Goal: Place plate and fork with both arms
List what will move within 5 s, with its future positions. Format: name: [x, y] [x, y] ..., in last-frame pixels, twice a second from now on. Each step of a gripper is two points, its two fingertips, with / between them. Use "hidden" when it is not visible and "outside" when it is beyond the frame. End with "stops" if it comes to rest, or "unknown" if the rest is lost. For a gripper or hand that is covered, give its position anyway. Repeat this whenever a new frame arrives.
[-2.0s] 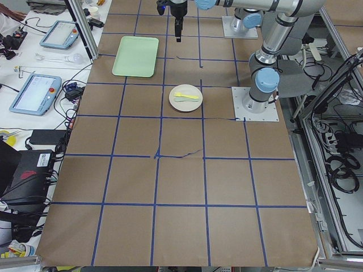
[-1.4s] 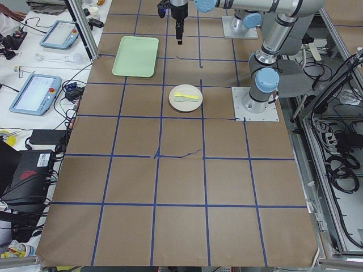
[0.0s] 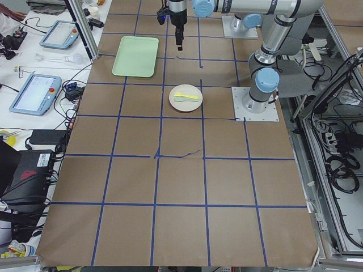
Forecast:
round white plate: [185, 98] [185, 98] [185, 98] [185, 98] [185, 98] [185, 98] [185, 98] [185, 97] [182, 96] [176, 94] hidden
robot's left gripper: [180, 51]/[181, 41] [179, 56]/[180, 46] [177, 83]/[177, 69] [180, 103]/[180, 88] [182, 112]/[182, 98] [185, 115]/[184, 102] [186, 112]/[186, 106] [187, 111]/[186, 108] [186, 110]/[186, 109] [174, 106]/[174, 105] [153, 87]/[153, 87]

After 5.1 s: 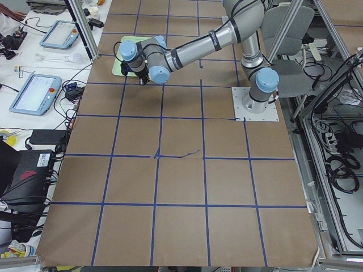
robot's left gripper: [149, 82]/[149, 81] [136, 66]/[136, 65] [135, 63]/[135, 62] [136, 63]/[136, 62] [135, 63]/[137, 53] [142, 59]/[145, 47] [158, 51]/[160, 39] [178, 53]/[178, 42] [184, 54]/[183, 44] stops
robot's right gripper: outside outside outside outside outside outside outside [143, 15]/[145, 7] [137, 36]/[138, 28] [139, 48]/[140, 42] [141, 52]/[141, 47]

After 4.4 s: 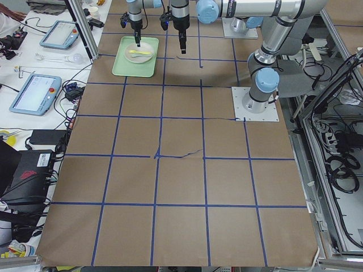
yellow plastic fork: [140, 52] [140, 52] [140, 52] [140, 52] [140, 52] [139, 51] [139, 49] [138, 46] [140, 41] [142, 37] [143, 39]
robot's left gripper: [184, 54]/[183, 44] [184, 54]/[183, 43] [183, 53]/[183, 42] [183, 52]/[184, 41] [184, 52]/[186, 41] [180, 51]/[182, 40] stops
robot's right gripper: [139, 47]/[139, 41] [141, 52]/[141, 47] [142, 53]/[142, 48] [143, 54]/[143, 49] [143, 54]/[143, 49] [143, 55]/[144, 50] [144, 54]/[144, 52] [143, 50]/[143, 48] [143, 37]/[144, 35] [146, 41]/[146, 39] [147, 43]/[147, 41]

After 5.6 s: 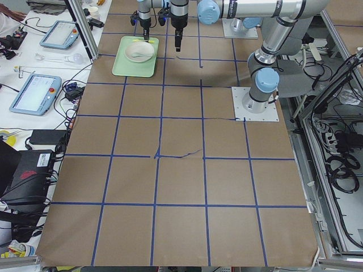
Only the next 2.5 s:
robot's right gripper: [147, 44]/[147, 40] [147, 37]/[148, 29] [153, 16]/[154, 8] [163, 1]/outside outside outside

